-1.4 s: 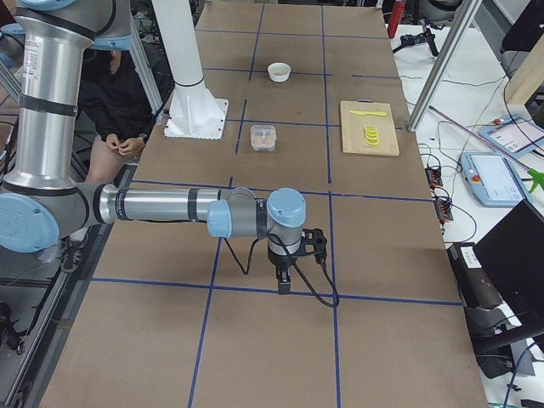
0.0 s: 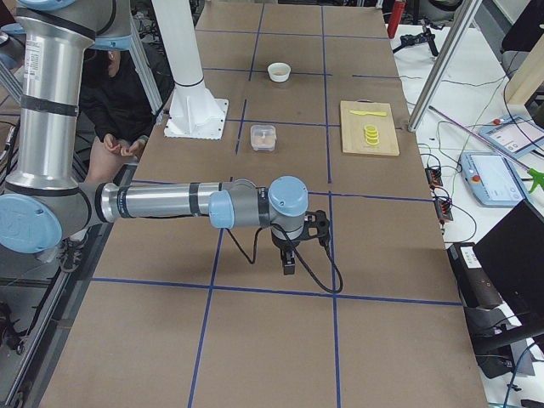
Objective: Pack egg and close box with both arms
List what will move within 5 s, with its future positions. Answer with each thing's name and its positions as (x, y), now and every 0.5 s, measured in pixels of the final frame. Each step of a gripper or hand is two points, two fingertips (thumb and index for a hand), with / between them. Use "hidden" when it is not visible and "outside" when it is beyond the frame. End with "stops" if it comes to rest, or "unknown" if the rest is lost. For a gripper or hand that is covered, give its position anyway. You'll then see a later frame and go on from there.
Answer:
robot's left gripper: outside outside outside/(316, 1) (317, 18)/(308, 23) (304, 39)/(299, 43) (293, 54)/(291, 59) (285, 67)/(283, 71) (284, 71)/(282, 76) (281, 73)/(280, 78) (278, 76)/(276, 80) (277, 76)/(274, 81)
robot's right gripper: (285, 237)/(289, 266) (291, 228)/(297, 255) (291, 228)/(298, 256) (289, 231)/(295, 259) (287, 233)/(293, 261) (287, 234)/(293, 262) stops

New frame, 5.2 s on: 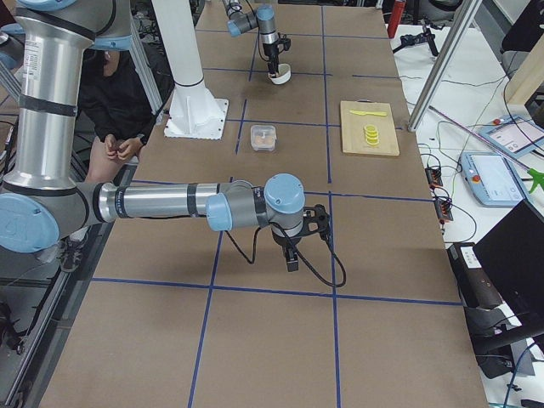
brown egg: (275, 76) (279, 73) (282, 71) (283, 74) (277, 91) (269, 110) (265, 124) (266, 129) stops
human hand on the left: (116, 147)/(114, 156) (117, 146)/(115, 155) (117, 144)/(116, 153) (117, 144)/(117, 152) (115, 147)/(113, 156) (116, 145)/(116, 153) (117, 138)/(121, 145) (118, 135)/(124, 142) (118, 138)/(123, 145) stops
human hand on the right: (120, 147)/(117, 156) (120, 146)/(117, 154) (120, 145)/(117, 153) (120, 145)/(116, 153) (120, 147)/(116, 155) (120, 146)/(116, 153) (121, 140)/(115, 146) (122, 137)/(114, 142) (122, 140)/(115, 145) (122, 144)/(117, 149) (122, 145)/(118, 150)
robot's left gripper: (277, 76)/(274, 81) (278, 75)/(275, 80) (284, 67)/(282, 70) (288, 73)/(287, 74) (282, 91)/(282, 90) (270, 115)/(269, 113) (267, 128)/(266, 127) (267, 129)/(265, 128) (267, 126)/(265, 125) (275, 112)/(271, 112) (306, 78)/(300, 83)

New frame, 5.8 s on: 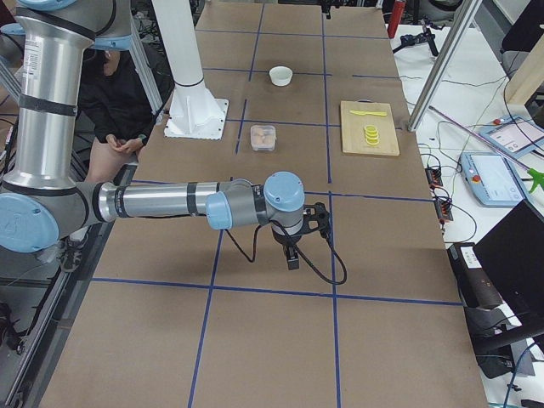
robot's left gripper: (335, 3)/(327, 13) outside outside outside outside stops
robot's right gripper: (287, 235)/(293, 263) (287, 232)/(294, 259) (287, 216)/(291, 239) (283, 194)/(283, 200) (279, 158)/(279, 158) (272, 131)/(272, 131) (274, 126)/(274, 126) (284, 143)/(284, 143) (294, 190)/(294, 190) (297, 253)/(297, 254) (292, 271)/(293, 273)

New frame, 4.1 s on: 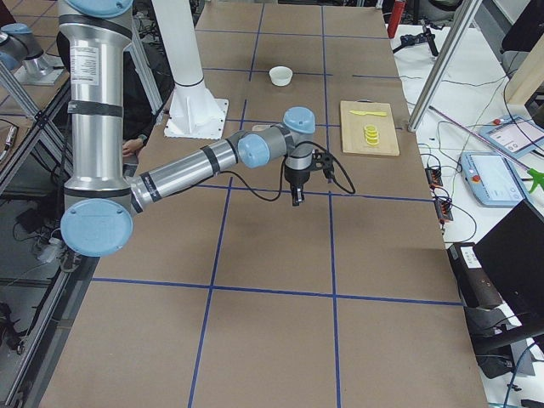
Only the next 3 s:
robot's right gripper: (295, 205)/(295, 205) (296, 262)/(296, 262) (291, 271)/(292, 275) (279, 266)/(284, 291) (279, 270)/(283, 300) (276, 276)/(280, 306) (277, 276)/(280, 307)

